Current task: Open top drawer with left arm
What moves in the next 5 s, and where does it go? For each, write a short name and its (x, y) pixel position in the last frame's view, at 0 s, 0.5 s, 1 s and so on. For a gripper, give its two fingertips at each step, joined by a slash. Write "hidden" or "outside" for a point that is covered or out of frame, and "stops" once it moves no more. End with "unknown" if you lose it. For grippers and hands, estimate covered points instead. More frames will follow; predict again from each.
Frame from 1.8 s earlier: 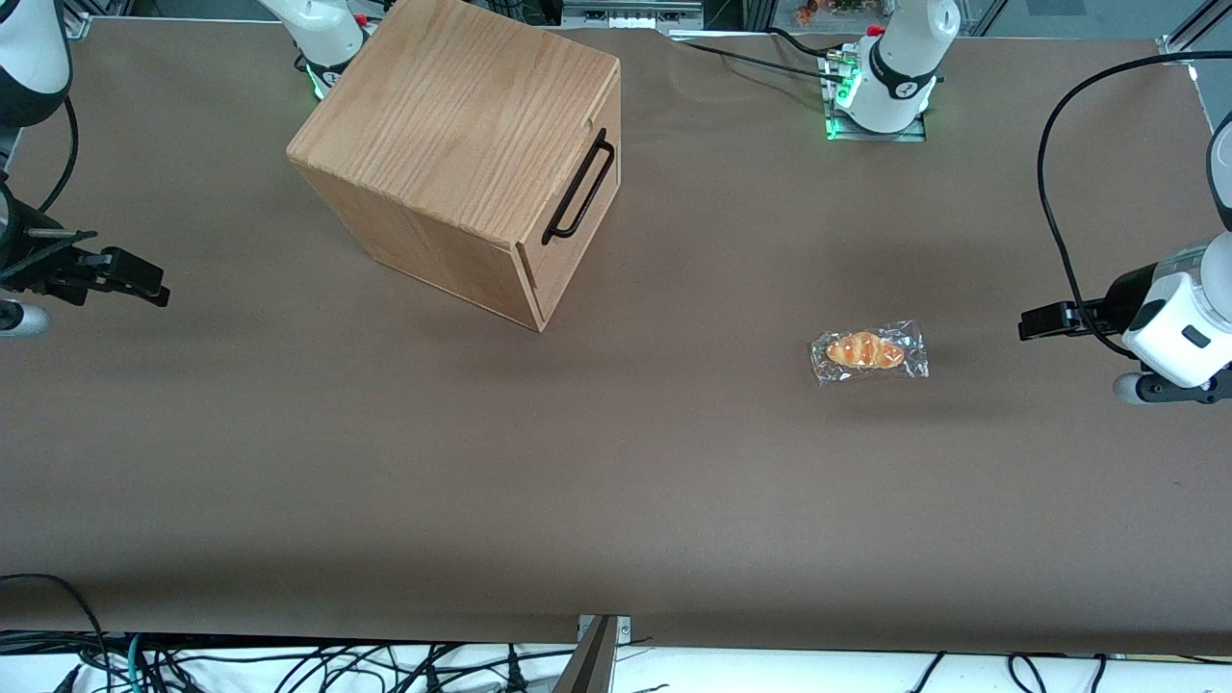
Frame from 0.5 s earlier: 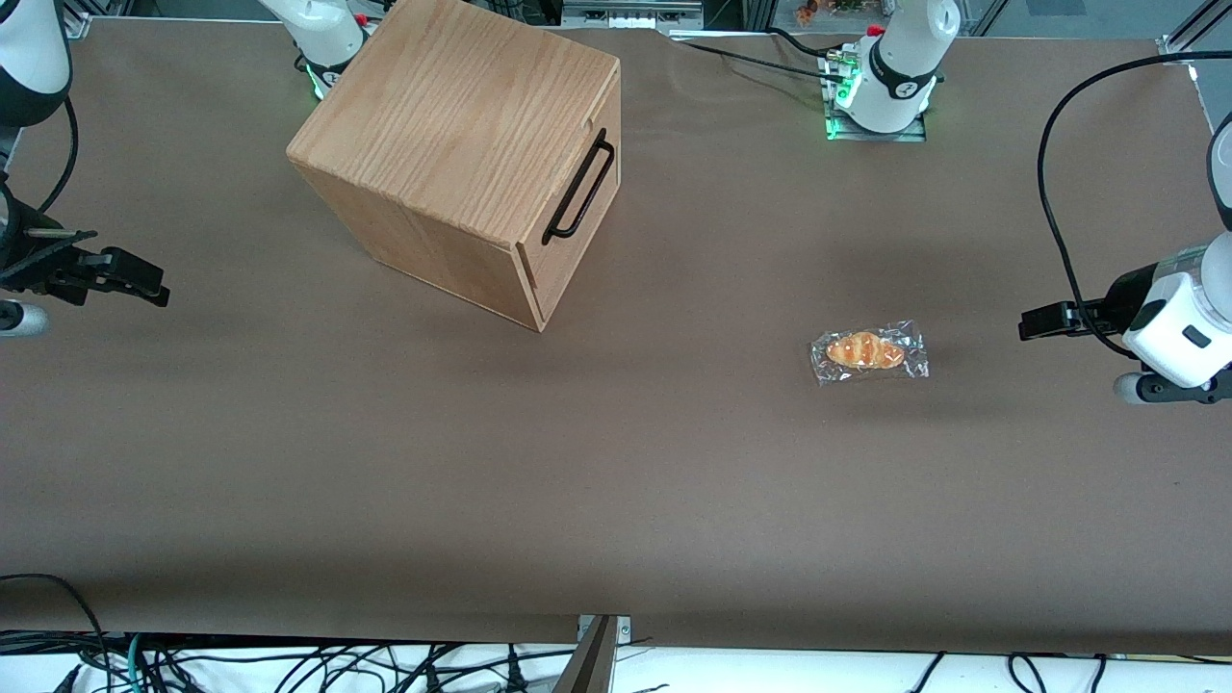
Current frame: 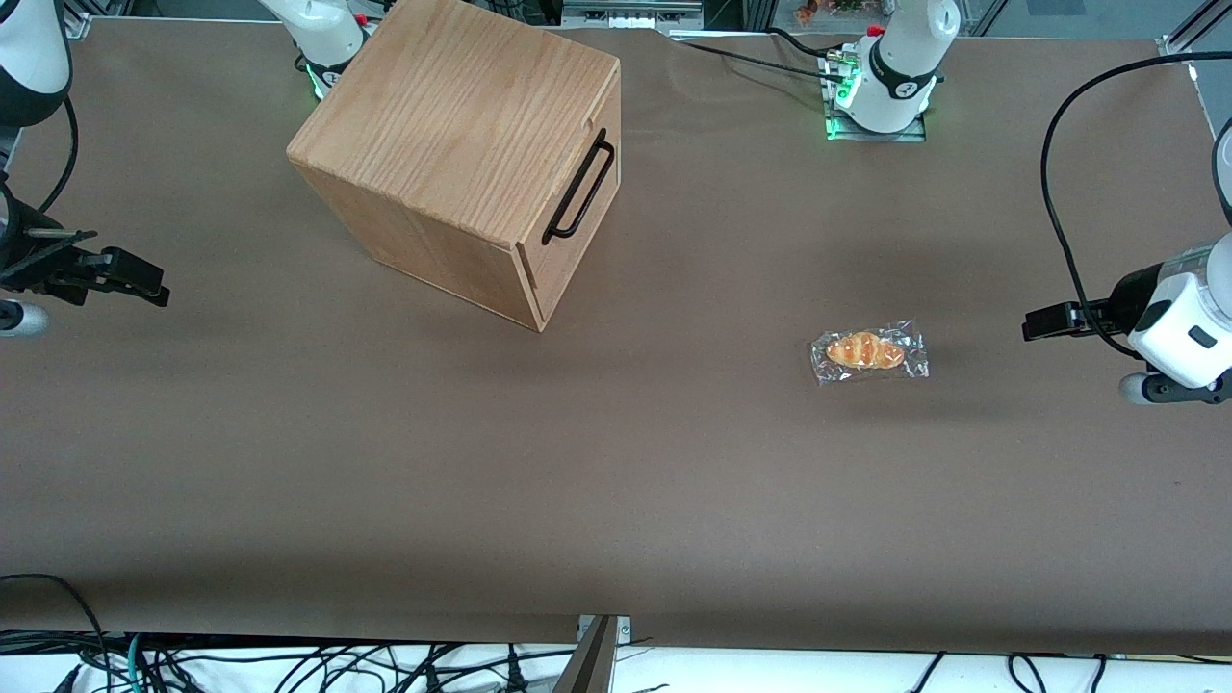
gripper: (1028, 332)/(1101, 326) (1028, 332)/(1101, 326) (1021, 331)/(1094, 327) (979, 326)/(1052, 327) (879, 302)/(948, 310) (802, 277)/(871, 282) (737, 257)/(805, 261) (680, 236)/(746, 245) (645, 232)/(707, 244) (612, 221)/(673, 235) (592, 216)/(651, 233)

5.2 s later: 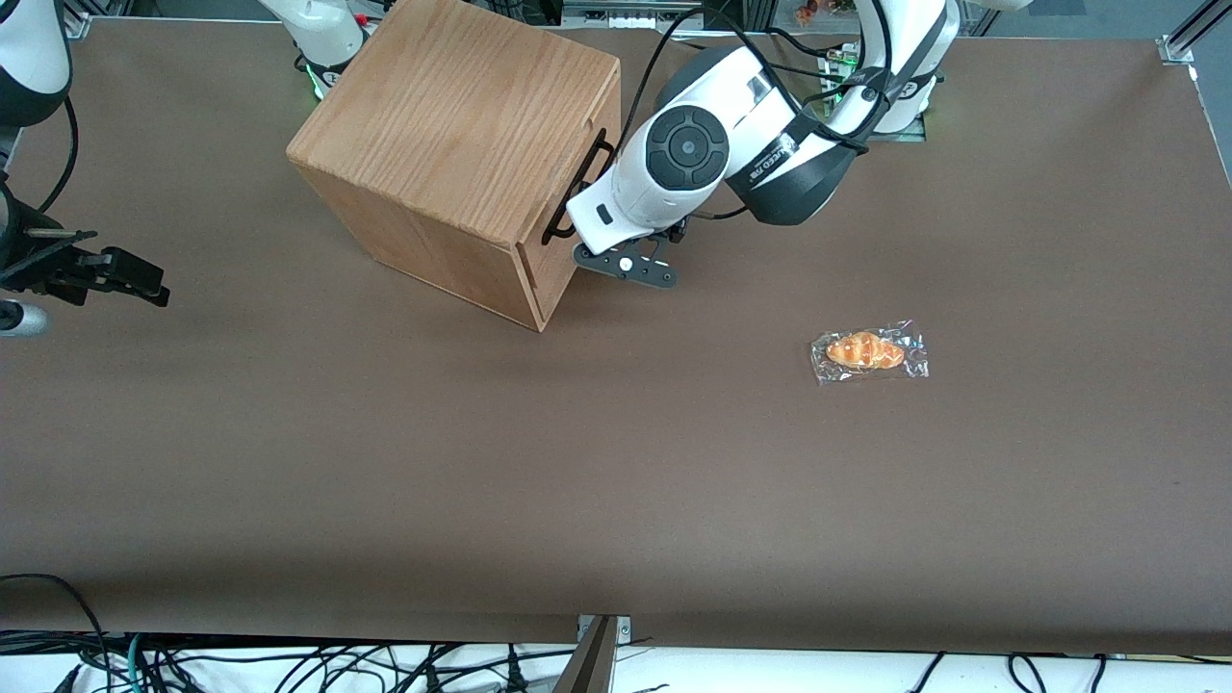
wooden top drawer with black handle: (485, 142) (485, 142) (485, 142) (485, 142) (485, 142) (485, 142) (488, 143) (494, 146) (503, 150) (510, 154) (521, 158)
gripper: (590, 215)/(649, 232) (593, 215)/(650, 236) (583, 212)/(638, 234) (580, 206)/(634, 231) (574, 208)/(627, 234) (578, 210)/(630, 236) (581, 213)/(632, 239) (586, 218)/(637, 245) (592, 223)/(644, 248) (602, 227)/(655, 252) (614, 233)/(667, 257)

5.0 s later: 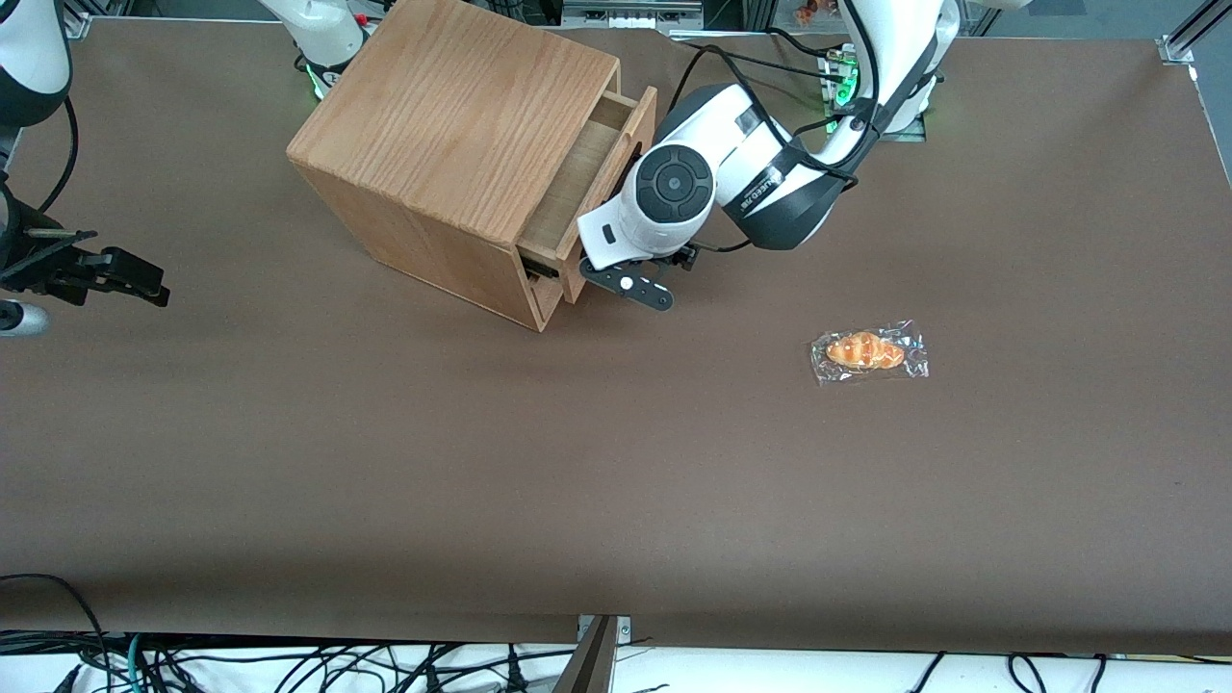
wooden top drawer with black handle: (522, 158) (535, 163) (549, 170) (558, 175) (564, 177) (572, 180) (580, 183) (589, 188) stops
gripper: (614, 233)/(667, 257) (627, 238)/(680, 261) (641, 244)/(695, 266) (650, 248)/(705, 269) (655, 249)/(709, 271) (662, 253)/(718, 275) (669, 255)/(725, 277) (684, 261)/(739, 283) (695, 264)/(752, 285) (787, 306)/(851, 316) (887, 331)/(954, 328)

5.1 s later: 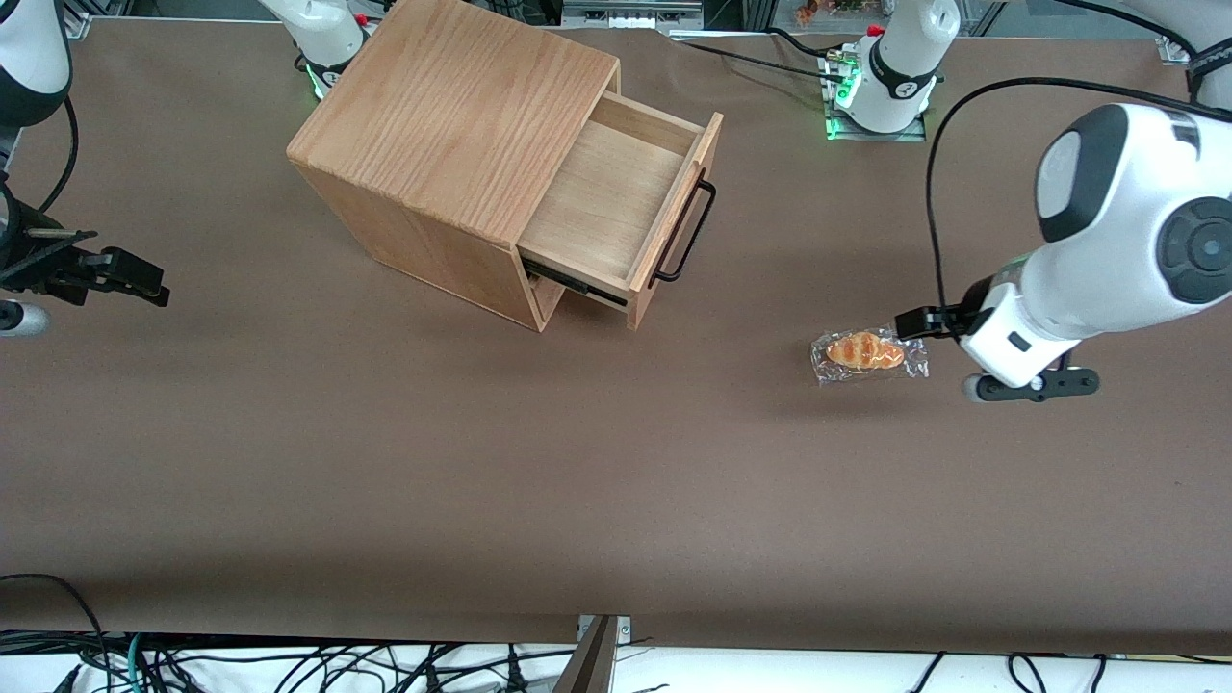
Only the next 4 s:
gripper: (901, 332)/(969, 328) (962, 332)/(1030, 326) (972, 325)/(1040, 320) (1027, 329)/(1098, 323) (1047, 339)/(1122, 332) (1049, 338)/(1125, 334) (1035, 337)/(1108, 335) stops

